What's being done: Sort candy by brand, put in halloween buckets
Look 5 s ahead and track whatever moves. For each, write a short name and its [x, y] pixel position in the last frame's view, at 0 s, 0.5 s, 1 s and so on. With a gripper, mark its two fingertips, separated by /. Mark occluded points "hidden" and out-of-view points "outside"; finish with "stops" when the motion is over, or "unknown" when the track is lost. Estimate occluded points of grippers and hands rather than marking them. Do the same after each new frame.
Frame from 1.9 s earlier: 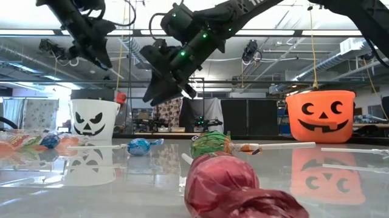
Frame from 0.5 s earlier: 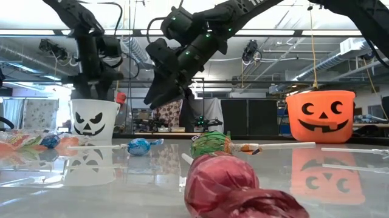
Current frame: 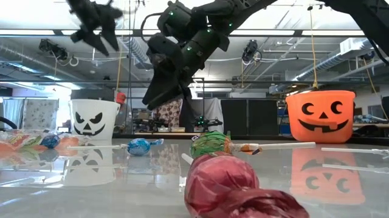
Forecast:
dark blue lollipop: [50, 141] [50, 141] [50, 141] [51, 141] [56, 141] [69, 108] [88, 52] [92, 39] [97, 54] hidden hidden
robot's left gripper: [108, 55]/[118, 50] [100, 29]/[103, 16] [72, 56]/[65, 39] [52, 77]/[40, 61] [53, 78]/[43, 63] [59, 75]/[52, 59] [93, 53]/[88, 36] [103, 37]/[103, 36] [107, 51]/[107, 51] [96, 86]/[96, 86] [103, 107]/[103, 107]
robot's right gripper: [144, 102]/[149, 108] [100, 65]/[111, 77] [66, 113]/[84, 123] [45, 135]/[67, 145] [59, 148]/[64, 150] [67, 107]/[67, 107] [93, 50]/[93, 50] [95, 44]/[96, 44] [105, 59]/[109, 62] [122, 81]/[129, 86] [148, 98]/[152, 101]

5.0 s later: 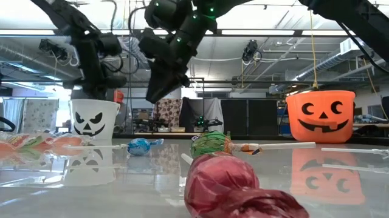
light blue lollipop: [131, 147] [131, 147] [131, 147] [131, 147] [131, 147] [131, 147] [131, 147] [127, 148] [127, 110] [124, 78] [120, 68]
robot's left gripper: [103, 107]/[103, 107] [103, 115]/[111, 114] [116, 73]/[123, 71] [103, 50]/[105, 42] [99, 54]/[94, 41] [79, 79]/[65, 65] [78, 80]/[62, 66] [87, 82]/[73, 69] [102, 74]/[92, 58] [125, 74]/[115, 44] [135, 74]/[130, 53]
robot's right gripper: [148, 98]/[152, 101] [158, 103]/[161, 106] [144, 96]/[149, 101] [120, 81]/[130, 88] [125, 77]/[139, 85] [127, 112]/[139, 117] [146, 137]/[152, 140] [151, 151]/[152, 151] [146, 119]/[146, 119] [141, 75]/[141, 75] [135, 68]/[135, 68]

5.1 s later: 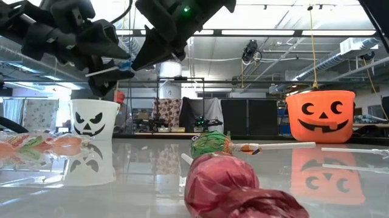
light blue lollipop: [119, 67] [123, 67] [113, 74] [105, 81] hidden hidden hidden hidden hidden hidden hidden
green and orange lollipop: [226, 146] [226, 146] [226, 146] [226, 146] [226, 146] [226, 146] [226, 146] [226, 146] [227, 147] [203, 138] [153, 94]
robot's left gripper: [133, 75]/[129, 58] [135, 72]/[135, 70] [142, 74]/[143, 73] [106, 94]/[107, 94] [98, 117]/[105, 117] [110, 88]/[117, 87] [128, 52]/[127, 44] [135, 17]/[127, 3] [131, 31]/[121, 15] [132, 55]/[120, 42] [132, 53]/[102, 23]
robot's right gripper: [135, 68]/[135, 68] [135, 69]/[135, 69] [157, 90]/[167, 96] [164, 95]/[172, 101] [176, 101]/[182, 106] [174, 98]/[182, 105] [170, 78]/[183, 91] [231, 66]/[244, 83] [283, 152]/[288, 157] [252, 163]/[253, 164] [172, 113]/[174, 114]

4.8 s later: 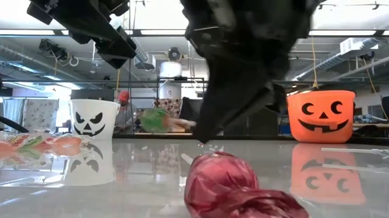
green and orange lollipop: [167, 122] [131, 51] [126, 40] [124, 35] [134, 57] [121, 76] [105, 93] [100, 81] [97, 79] [93, 81] [93, 87]
white halloween bucket: [94, 120] [94, 120] [94, 120] [94, 120] [94, 120] [92, 120] [84, 119] stops
robot's left gripper: [134, 55]/[117, 37] [137, 54]/[109, 24] [138, 45]/[121, 23] [132, 39]/[122, 26] [142, 67]/[141, 61] [119, 82]/[123, 81] [105, 95]/[110, 95] [98, 82]/[103, 82] [95, 80]/[101, 79] [91, 81]/[97, 81] [91, 96]/[98, 96]
robot's right gripper: [200, 140]/[201, 140] [148, 67]/[149, 68] [137, 50]/[138, 52] [134, 46]/[136, 47] [186, 97]/[203, 106] [246, 125]/[259, 125] [225, 124]/[235, 125] [225, 104]/[233, 106] [253, 96]/[261, 99] [270, 97]/[279, 104] [263, 93]/[270, 101]

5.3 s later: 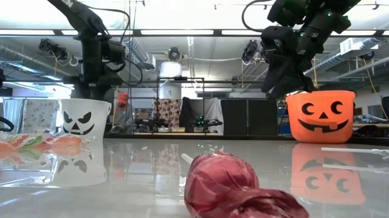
light blue lollipop: hidden hidden hidden hidden hidden hidden hidden [343, 86] [238, 47] [183, 38] [172, 38]
robot's left gripper: [88, 108]/[97, 108] [108, 86]/[117, 84] [161, 44]/[166, 36] [174, 39]/[175, 27] [160, 44]/[151, 27] [163, 67]/[154, 47] [168, 59]/[160, 38] [179, 42]/[172, 20] [188, 38]/[183, 9] [187, 49]/[186, 21] [186, 41]/[185, 27]
robot's right gripper: [263, 93]/[269, 101] [265, 90]/[271, 100] [268, 83]/[270, 93] [308, 92]/[316, 102] outside outside outside [292, 73]/[293, 74] [221, 31]/[221, 32] [178, 27]/[179, 28] [167, 22]/[167, 23]

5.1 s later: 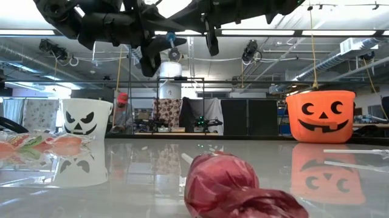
light blue lollipop: [171, 38] [167, 55] [134, 74] hidden hidden hidden hidden hidden hidden hidden hidden
robot's left gripper: [186, 40]/[186, 30] [182, 53]/[182, 46] [143, 80]/[146, 76] [98, 92]/[103, 91] [90, 107]/[95, 107] [92, 103]/[103, 104] [134, 58]/[142, 54] [149, 28]/[152, 19] [145, 24]/[140, 6] [133, 44]/[119, 23] [140, 45]/[126, 23]
robot's right gripper: [167, 22]/[167, 23] [176, 37]/[181, 47] [204, 63]/[212, 70] [212, 74]/[218, 80] [216, 77]/[222, 82] [216, 78]/[222, 84] [214, 76]/[220, 84] [224, 70]/[234, 81] [315, 61]/[329, 77] [377, 107]/[384, 120] [374, 172]/[376, 174]

